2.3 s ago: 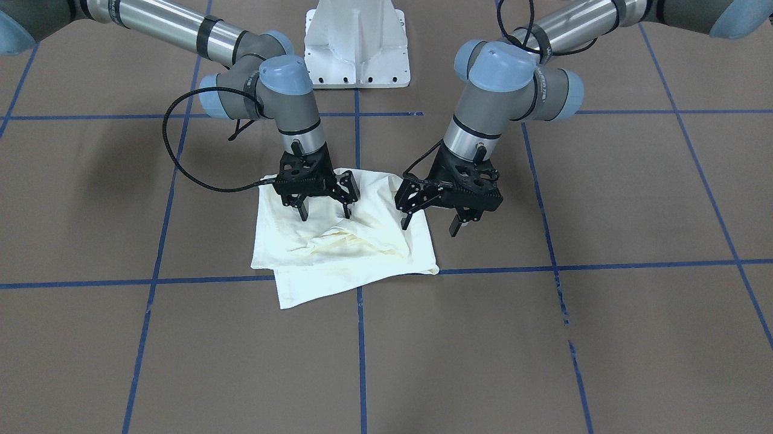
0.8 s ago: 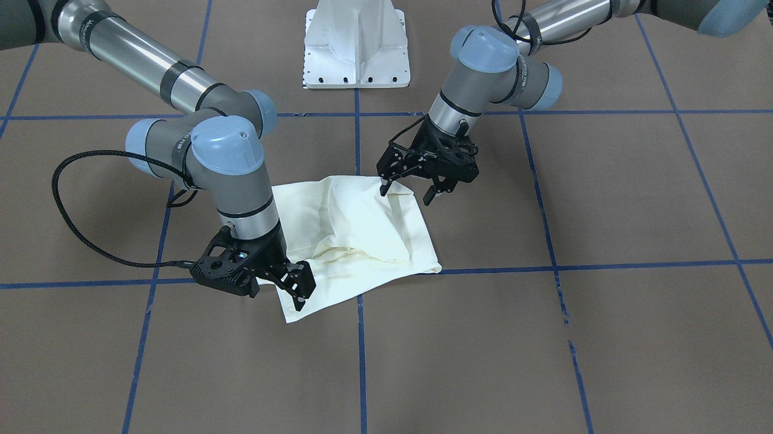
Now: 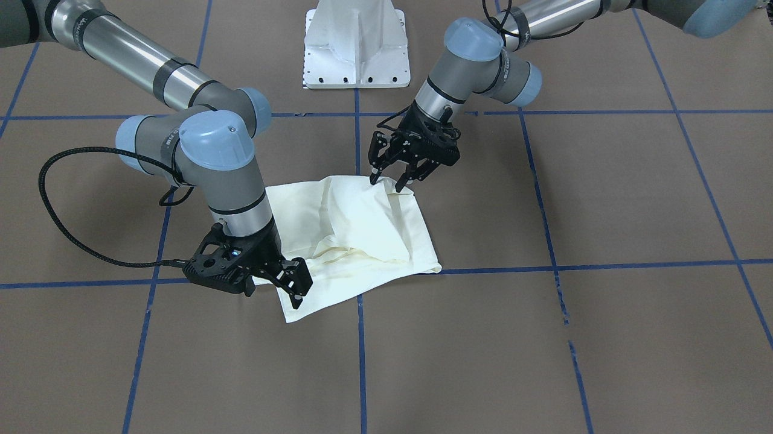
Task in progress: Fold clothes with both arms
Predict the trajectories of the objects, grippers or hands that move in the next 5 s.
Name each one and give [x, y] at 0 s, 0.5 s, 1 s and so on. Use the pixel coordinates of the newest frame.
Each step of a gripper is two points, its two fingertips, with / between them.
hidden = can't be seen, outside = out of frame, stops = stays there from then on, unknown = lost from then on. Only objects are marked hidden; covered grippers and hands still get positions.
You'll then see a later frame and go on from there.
cream-white folded garment: [345, 241] [346, 240] [347, 238] [349, 235] [351, 233] [351, 233] [352, 233] [354, 231] stops
robot's left gripper: [399, 190]/[370, 181] [386, 187]/[382, 185] [393, 185]/[392, 185] [406, 185]/[405, 184] [409, 181]/[395, 175] [416, 187]/[379, 176] [399, 188]/[362, 181] [408, 189]/[373, 183] [420, 189]/[384, 185] [426, 193]/[389, 185] [474, 199]/[432, 189]
robot's right gripper: [297, 306]/[253, 295] [294, 306]/[250, 295] [293, 306]/[249, 295] [293, 307]/[249, 295] [294, 305]/[249, 295] [295, 305]/[249, 295] [292, 303]/[247, 293] [290, 300]/[245, 291] [289, 300]/[245, 290] [289, 295]/[243, 287] [233, 281]/[182, 279]

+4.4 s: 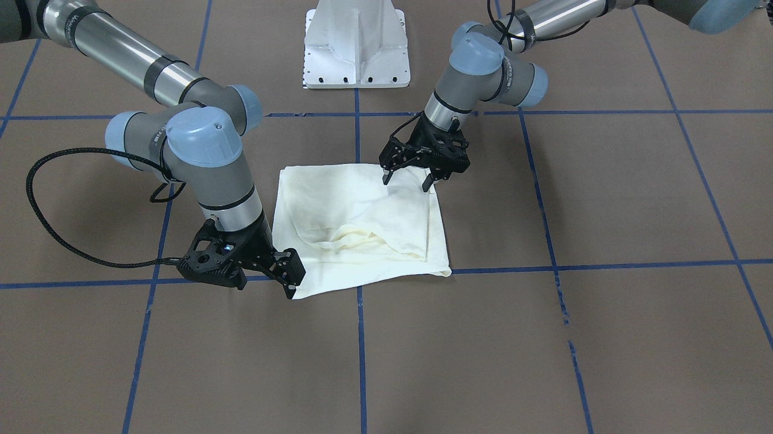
robot's left gripper: [422, 190]/[386, 183] [458, 201]/[417, 192] [544, 180]/[497, 168] [697, 168]/[639, 153] outside/[748, 134] outside outside/[772, 111] outside/[772, 110] outside/[769, 104] stops
robot's right gripper: [290, 297]/[245, 288] [255, 287]/[206, 284] [129, 244]/[70, 250] outside outside outside outside outside outside outside outside

